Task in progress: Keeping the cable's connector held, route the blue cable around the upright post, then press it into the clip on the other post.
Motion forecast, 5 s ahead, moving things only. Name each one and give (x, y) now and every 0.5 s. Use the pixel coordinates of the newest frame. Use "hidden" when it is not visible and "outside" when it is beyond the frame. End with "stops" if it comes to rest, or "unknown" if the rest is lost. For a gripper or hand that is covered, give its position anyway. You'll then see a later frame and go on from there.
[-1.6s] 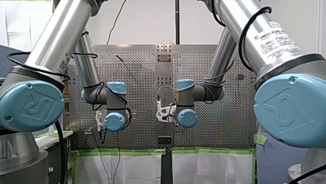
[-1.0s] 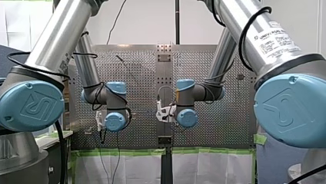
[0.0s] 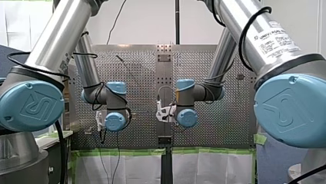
robot's right gripper: (175, 108) (175, 108) (175, 108) (175, 108) (175, 108) (175, 108) (175, 108) (175, 109) (175, 118) stops

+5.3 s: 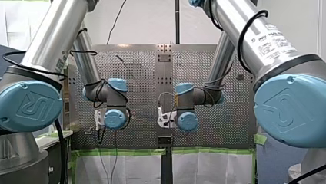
thin blue cable: (116, 146) (118, 136) (120, 127) (115, 118) (105, 109) (100, 103) (103, 103) (103, 106) (97, 110) (98, 113) (99, 116)
robot's left gripper: (127, 113) (125, 104) (128, 86) (123, 65) (112, 44) (114, 40) (110, 41) (105, 44) (109, 51) (111, 60) (115, 67)
robot's right gripper: (177, 115) (174, 98) (165, 72) (160, 63) (158, 52) (157, 39) (155, 33) (152, 37) (152, 49) (153, 58) (154, 71)

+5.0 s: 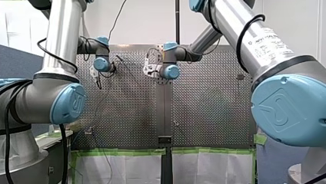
thin blue cable: (99, 116) (113, 120) (127, 125) (128, 125) (128, 123) (128, 121) (128, 120) (128, 119) stops
robot's left gripper: (115, 67) (114, 70) (116, 72) (118, 75) (118, 75) (119, 75) (118, 75) (119, 75) (119, 75) (118, 75) (116, 76)
robot's right gripper: (154, 71) (155, 82) (157, 96) (159, 111) (160, 119) (163, 138) (168, 154) (173, 162) (179, 165) (184, 159) (183, 145)

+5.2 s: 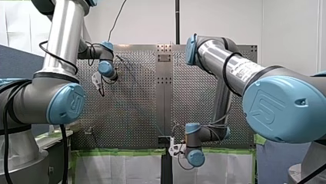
robot's left gripper: (116, 76) (116, 76) (116, 76) (116, 76) (117, 76) (115, 77) (114, 78) (110, 80) (106, 77) (109, 77) (108, 74)
robot's right gripper: (185, 145) (191, 148) (196, 139) (201, 138) (198, 138) stops

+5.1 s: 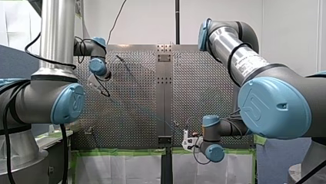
robot's left gripper: (108, 74) (108, 72) (109, 68) (106, 58) (107, 39) (112, 41) (108, 48) (112, 49) (109, 53) stops

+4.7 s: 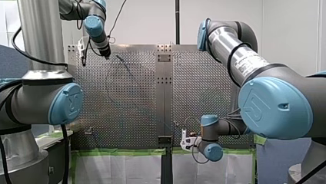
robot's left gripper: (108, 53) (110, 53) (122, 52) (135, 54) (139, 65) (138, 66) (135, 71) (133, 81) (130, 82) (130, 94) (130, 96)

